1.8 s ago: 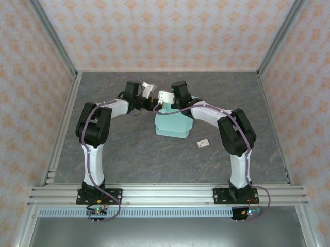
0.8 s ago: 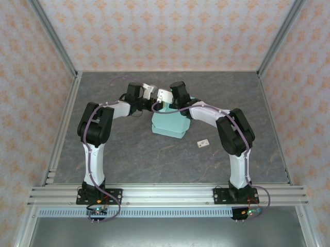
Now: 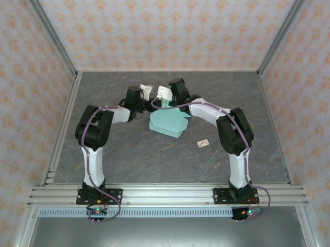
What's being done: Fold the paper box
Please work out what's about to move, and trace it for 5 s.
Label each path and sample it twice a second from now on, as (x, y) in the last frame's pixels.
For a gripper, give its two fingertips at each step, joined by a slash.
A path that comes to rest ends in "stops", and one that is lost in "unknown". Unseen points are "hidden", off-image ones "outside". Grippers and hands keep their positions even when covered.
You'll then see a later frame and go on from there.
mint green paper box: (172, 115) (171, 116) (169, 118) (169, 117) (169, 117) (169, 117) (168, 119) (167, 120) (164, 121) stops
robot's left gripper: (158, 101)/(162, 102) (158, 102)/(161, 102) (158, 105)/(162, 105) (159, 106)/(161, 106) (160, 107)/(162, 108) (160, 107)/(162, 108) (160, 106)/(161, 106) (158, 105)/(159, 105) (155, 104)/(158, 105) (151, 105)/(157, 107) (149, 109)/(155, 110)
robot's right gripper: (173, 93)/(173, 93) (172, 95)/(172, 95) (171, 97)/(172, 97) (170, 99)/(171, 97) (172, 102)/(172, 101) (172, 101)/(172, 101) (172, 101)/(172, 101) (172, 101)/(172, 101) (170, 101)/(170, 100) stops

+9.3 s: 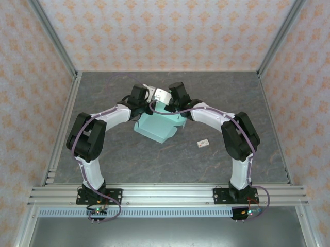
robot's left gripper: (152, 104)/(153, 104) (151, 106)/(151, 106) (145, 107)/(146, 107) (143, 110)/(143, 110) (142, 108)/(143, 109) stops
robot's right gripper: (166, 99)/(166, 98) (165, 100)/(166, 99) (168, 100)/(173, 93) (168, 93)/(179, 92) (165, 102)/(174, 104) (165, 103)/(170, 105) (167, 100)/(172, 104) (170, 113)/(179, 116) (165, 122)/(175, 124) (168, 117)/(178, 120) (168, 117)/(175, 118)

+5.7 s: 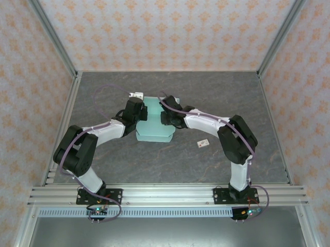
robot's right gripper: (164, 118)/(170, 117) (166, 117)/(172, 115) (164, 115)/(169, 114) (163, 117)/(168, 115) (169, 111)/(178, 108) (187, 111)/(195, 110) (183, 112)/(190, 111) (177, 111)/(182, 108) (175, 112)/(178, 110) stops

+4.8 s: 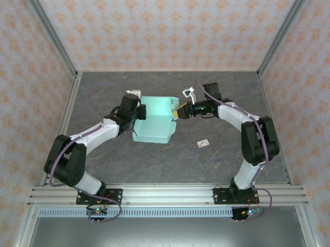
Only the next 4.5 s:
robot's right gripper: (174, 114)/(177, 111) (174, 112)/(177, 109) (173, 108)/(176, 107) (170, 107)/(174, 105) (171, 104)/(176, 102) (173, 103)/(175, 102) (173, 102)/(175, 101) (171, 103)/(175, 102) (165, 104)/(177, 101) (174, 99)/(187, 96)

